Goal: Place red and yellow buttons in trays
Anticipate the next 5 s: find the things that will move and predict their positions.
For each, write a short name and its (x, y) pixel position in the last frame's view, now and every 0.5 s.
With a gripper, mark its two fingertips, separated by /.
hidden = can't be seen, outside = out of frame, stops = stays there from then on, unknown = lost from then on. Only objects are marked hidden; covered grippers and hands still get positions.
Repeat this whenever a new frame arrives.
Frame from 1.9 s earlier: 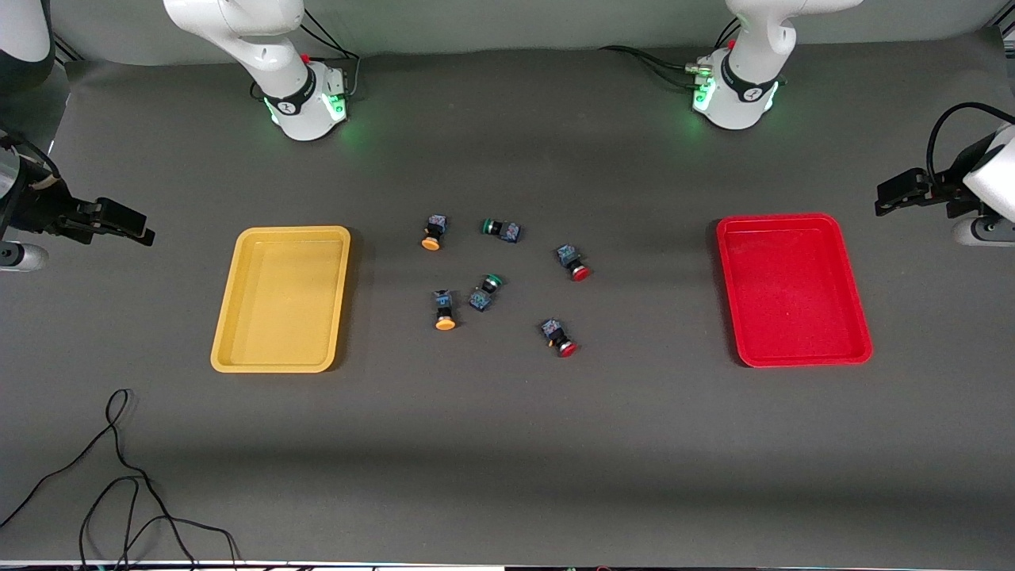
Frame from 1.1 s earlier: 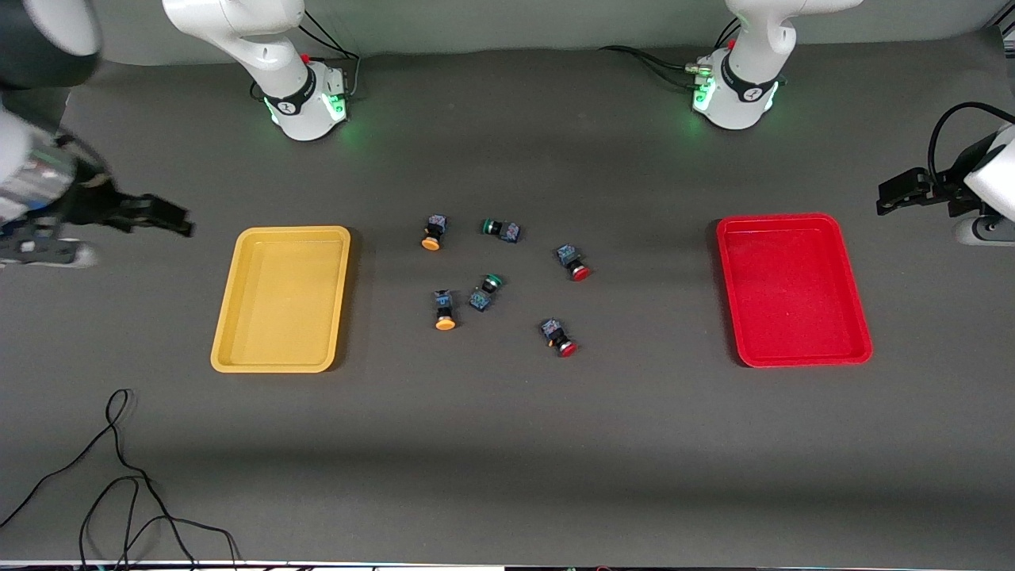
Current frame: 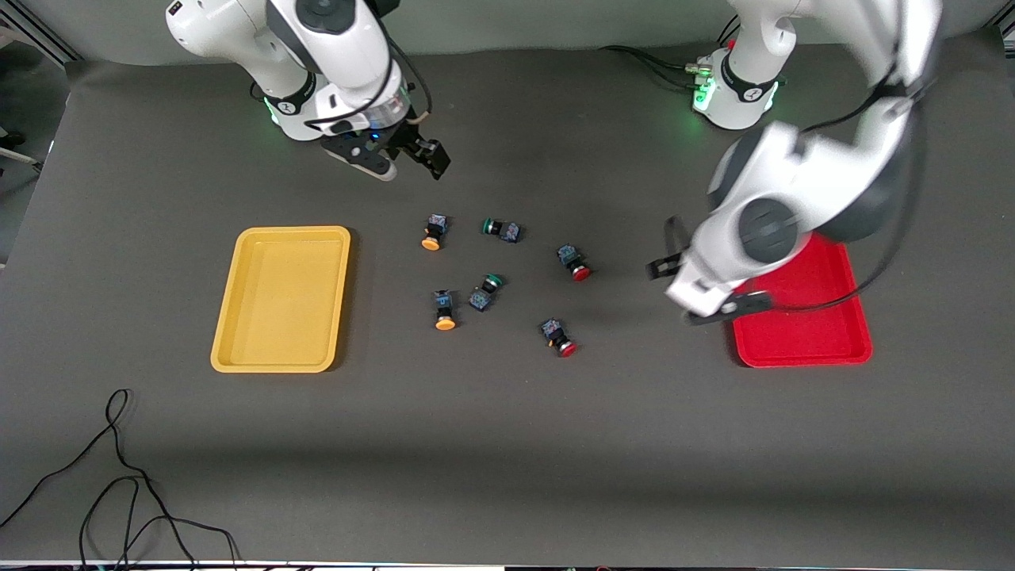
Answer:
yellow push button: (435, 232) (435, 232) (435, 232) (435, 232) (434, 232) (424, 236) (352, 256) (230, 285) (242, 293) (255, 303) (255, 303)
red push button: (573, 262) (573, 262) (573, 262) (573, 262) (594, 263) (630, 264) (746, 255) (777, 254) (759, 252) (758, 252) hidden
robot's left gripper: (666, 270)/(716, 259) (592, 280)/(628, 256) (561, 280)/(592, 254) (561, 277)/(585, 257) (568, 273)/(580, 264) (634, 278)/(648, 269) (745, 269)/(762, 263) (774, 264)/(790, 260) (758, 259)/(777, 254) (740, 260)/(783, 247) (622, 301)/(666, 279)
robot's right gripper: (396, 157)/(436, 176) (411, 184)/(447, 201) (427, 212)/(460, 225) (422, 221)/(455, 233) (430, 229)/(445, 234) (427, 225)/(443, 232) (345, 247)/(365, 251) (223, 282)/(243, 280) (235, 292)/(252, 289) (240, 302)/(265, 297) (230, 309)/(271, 302)

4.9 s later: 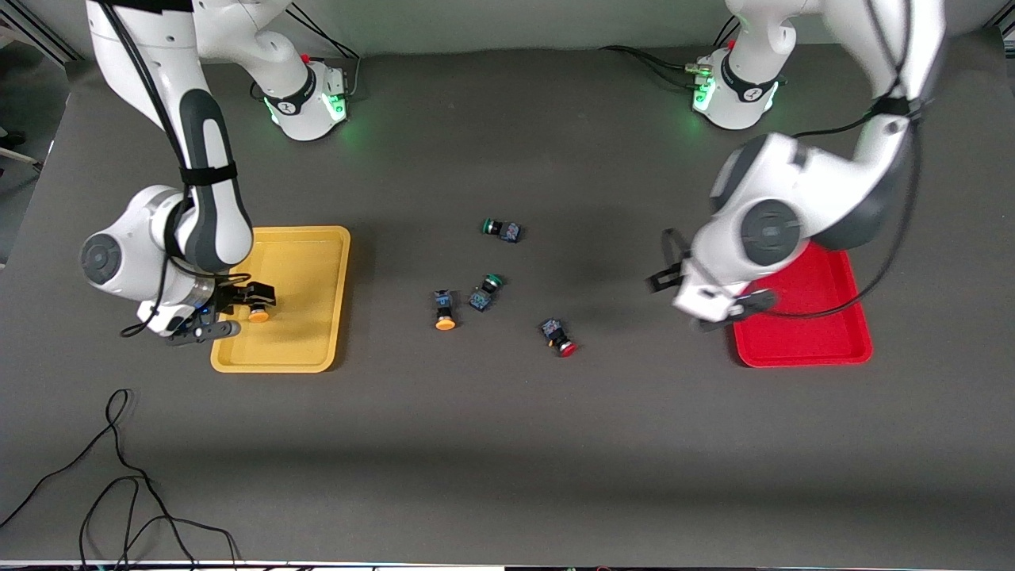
yellow push button: (444, 309) (444, 309) (444, 309) (444, 309) (439, 308) (425, 305) (410, 302) (358, 300) (302, 298) (301, 308) (301, 308)
red push button: (558, 336) (558, 336) (558, 336) (561, 336) (597, 326) (688, 303) (780, 280) (790, 283) stops
robot's left gripper: (660, 284)/(705, 265) (548, 344)/(581, 316) (549, 355)/(581, 328) (558, 353)/(574, 340) (583, 347)/(595, 338) (684, 325)/(699, 318) (782, 296)/(799, 292) (784, 291)/(800, 288) (787, 300)/(825, 291) (811, 267)/(865, 257) (851, 234)/(917, 227)
robot's right gripper: (232, 309)/(271, 302) (264, 303)/(307, 299) (377, 289)/(420, 290) (421, 304)/(462, 305) (427, 307)/(460, 309) (444, 309)/(457, 310) (410, 299)/(426, 300) (302, 304)/(317, 302) (293, 305)/(306, 302) (286, 309)/(313, 305) (252, 302)/(297, 299)

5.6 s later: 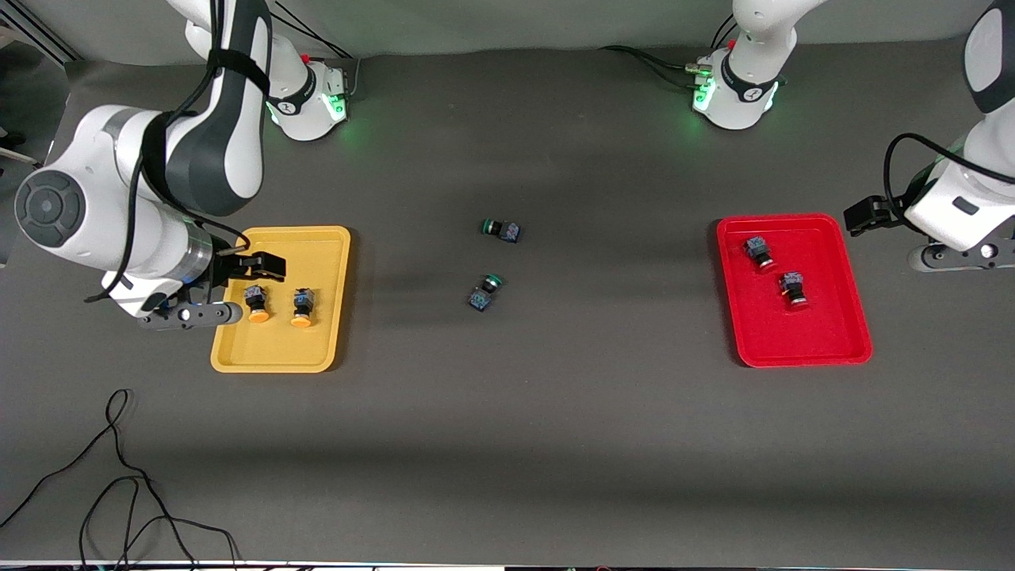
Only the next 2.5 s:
robot's left gripper: (855, 230)/(923, 224) (857, 228)/(926, 223) (859, 227)/(927, 222) (860, 227)/(928, 222) (863, 227)/(932, 222) (873, 216)/(943, 210)
robot's right gripper: (227, 280)/(278, 276) (185, 261)/(242, 261) (119, 241)/(174, 239) (99, 234)/(155, 234) stops

